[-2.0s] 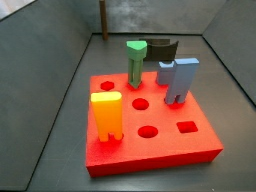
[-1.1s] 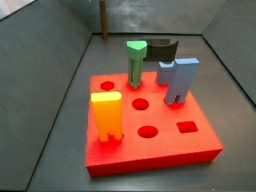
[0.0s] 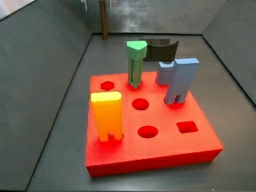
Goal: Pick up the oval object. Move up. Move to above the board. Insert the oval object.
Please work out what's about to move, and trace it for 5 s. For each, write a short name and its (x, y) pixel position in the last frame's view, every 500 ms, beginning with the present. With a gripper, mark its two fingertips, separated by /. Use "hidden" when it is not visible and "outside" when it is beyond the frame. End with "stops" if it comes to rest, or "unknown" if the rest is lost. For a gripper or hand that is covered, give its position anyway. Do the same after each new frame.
brown oval peg: (104, 20) (102, 20) (100, 20) (98, 20) (97, 12) (92, 6) (85, 0) hidden hidden hidden hidden
gripper: (110, 10)/(89, 10) (103, 14)/(94, 14) (104, 12)/(94, 12) (103, 13)/(94, 13) (103, 3)/(93, 3) outside outside outside stops

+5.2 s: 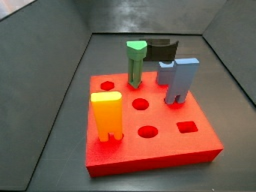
brown oval peg: hidden hidden hidden hidden hidden hidden hidden hidden (114, 3) (122, 5) (123, 7)

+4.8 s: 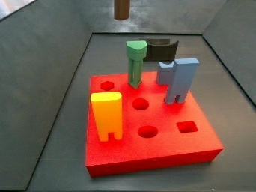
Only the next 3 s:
brown oval peg: (122, 6) (125, 9) (139, 22) (152, 34) (166, 47) (162, 64) (157, 84)
gripper: outside outside outside (174, 1)/outside (183, 46)/(166, 37) (178, 66)/(165, 51) (170, 91)/(159, 74)

